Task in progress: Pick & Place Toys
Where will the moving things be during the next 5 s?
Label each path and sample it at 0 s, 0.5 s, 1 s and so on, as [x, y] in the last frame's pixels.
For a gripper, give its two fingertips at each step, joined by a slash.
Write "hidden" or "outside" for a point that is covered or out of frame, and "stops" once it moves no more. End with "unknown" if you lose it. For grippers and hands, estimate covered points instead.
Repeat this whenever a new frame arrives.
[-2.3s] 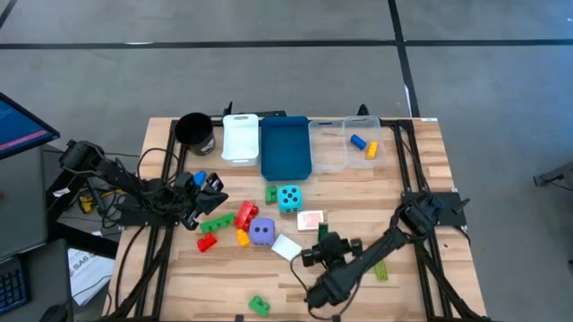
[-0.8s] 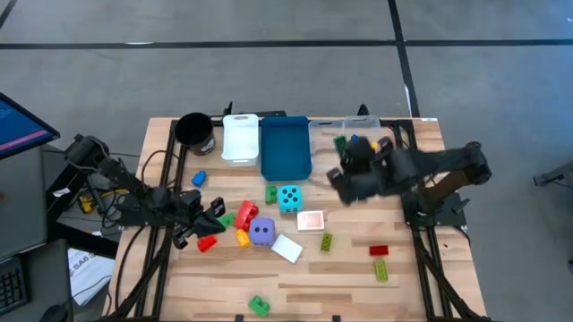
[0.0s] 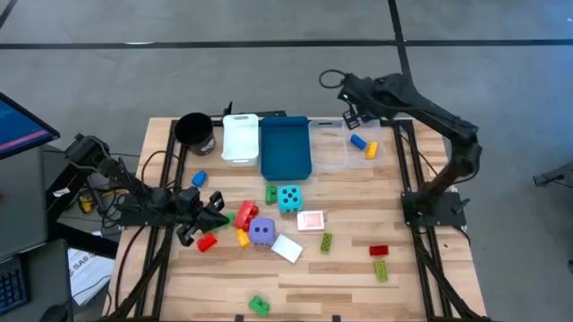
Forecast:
dark green flat brick: hidden hidden [355, 128] [351, 132] [350, 135] [354, 139] [346, 156] [322, 194] stops
robot's left gripper: [229, 221]/[229, 221] [233, 226]/[233, 226] [233, 226]/[233, 226] [232, 225]/[232, 225] [248, 188]/[248, 188] [252, 166]/[252, 166] [255, 169]/[255, 169] [283, 167]/[283, 167] [273, 169]/[273, 169] stops
robot's right gripper: [368, 110]/[373, 107] [359, 124]/[364, 121] [351, 129]/[364, 122] [347, 133]/[360, 126] [345, 135]/[359, 129] [345, 141]/[359, 135] [352, 148]/[365, 146] [340, 157]/[353, 150] [333, 196]/[343, 185] [328, 212]/[338, 201] [332, 195]/[344, 185]

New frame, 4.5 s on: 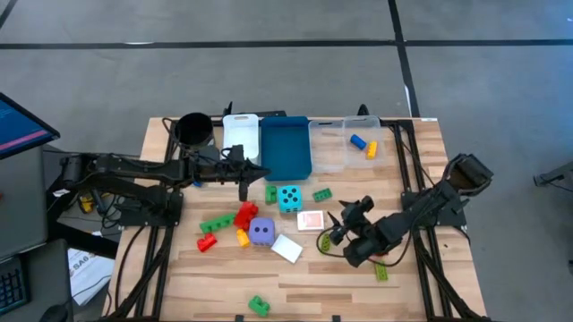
robot's left gripper: [270, 171]/[270, 171] [270, 171]/[270, 171] [270, 172]/[270, 172] [270, 172]/[270, 172] [270, 172]/[270, 172] [270, 172]/[270, 172] [271, 176]/[271, 176] [271, 184]/[271, 184] [271, 192]/[271, 194] stops
robot's right gripper: [328, 212]/[338, 201] [332, 195]/[344, 185] [325, 190]/[332, 179] [332, 196]/[336, 187] [333, 196]/[336, 185] [336, 200]/[336, 188] [337, 203]/[336, 190] [318, 213]/[314, 200] [301, 204]/[299, 189] [302, 201]/[301, 180] [302, 200]/[300, 178]

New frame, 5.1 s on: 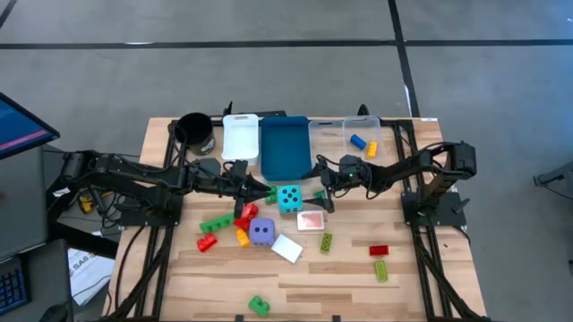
robot's right gripper: [302, 200]/[300, 179] [303, 202]/[300, 180] [297, 204]/[295, 182] [298, 202]/[297, 180] [297, 204]/[295, 182] [297, 204]/[295, 182] [297, 206]/[298, 184] [296, 204]/[298, 183] [289, 205]/[291, 183] [279, 206]/[283, 186] [281, 205]/[285, 190]

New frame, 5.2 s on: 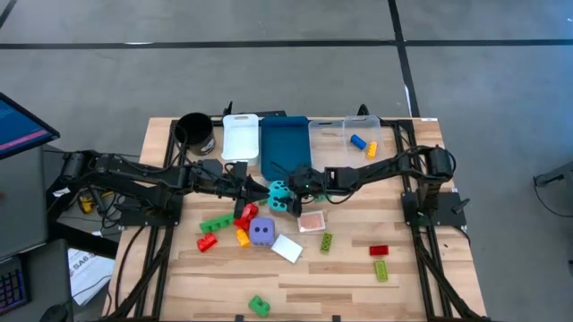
turquoise die: [280, 196] [286, 180] [291, 140] stops
robot's left gripper: [270, 192]/[270, 196] [270, 192]/[270, 196] [270, 192]/[270, 196] [270, 191]/[271, 195] [270, 198]/[270, 202] [261, 236]/[259, 241] [268, 216]/[267, 221] [270, 208]/[269, 214] [268, 206]/[267, 211] [243, 201]/[241, 206] [242, 200]/[241, 206]
robot's right gripper: [280, 204]/[284, 189] [284, 184]/[289, 168] [287, 142]/[294, 129] [280, 143]/[286, 128] [284, 198]/[287, 179] [281, 243]/[283, 223] [275, 226]/[279, 208] [274, 230]/[275, 213] [274, 231]/[275, 214] [265, 243]/[265, 220] [261, 238]/[262, 215]

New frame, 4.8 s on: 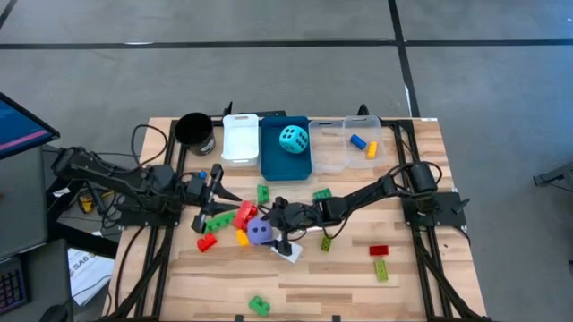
purple die: [260, 231] [259, 226] [258, 224] [262, 209] [271, 171] [275, 153] stops
robot's left gripper: [242, 200]/[241, 206] [242, 200]/[241, 206] [243, 201]/[241, 206] [243, 201]/[241, 206] [243, 201]/[241, 206] [243, 201]/[241, 207] [243, 206]/[241, 212] [258, 210]/[256, 216] [267, 211]/[266, 217] [268, 207]/[267, 212] [268, 206]/[267, 211]
robot's right gripper: [262, 243]/[261, 220] [262, 236]/[264, 213] [264, 232]/[265, 216] [264, 226]/[266, 213] [279, 162]/[284, 151] [273, 166]/[281, 150] [283, 181]/[291, 159] [307, 228]/[318, 205] [310, 233]/[321, 213] [305, 232]/[313, 209] [292, 237]/[296, 214]

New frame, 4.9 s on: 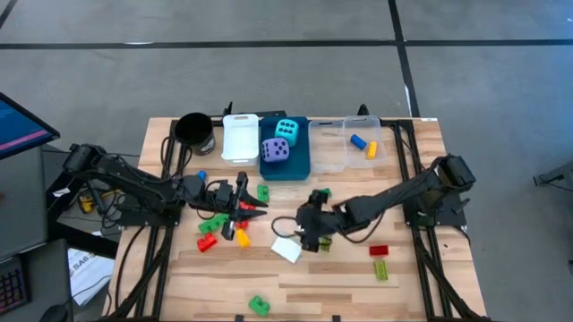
robot's left gripper: [268, 206]/[267, 211] [268, 196]/[267, 202] [269, 197]/[268, 202] [268, 201]/[267, 207] [268, 213]/[266, 218] [266, 218]/[265, 223] [269, 214]/[267, 220] [278, 214]/[278, 219] [279, 211]/[278, 216] [278, 215]/[278, 219] [277, 221]/[276, 226]
robot's right gripper: [295, 232]/[300, 209] [288, 251]/[293, 228] [287, 246]/[296, 224] [301, 229]/[312, 208] [339, 228]/[354, 208] [342, 223]/[359, 206] [340, 214]/[357, 200] [332, 211]/[344, 200] [326, 205]/[333, 190] [325, 201]/[325, 184] [321, 200]/[322, 183]

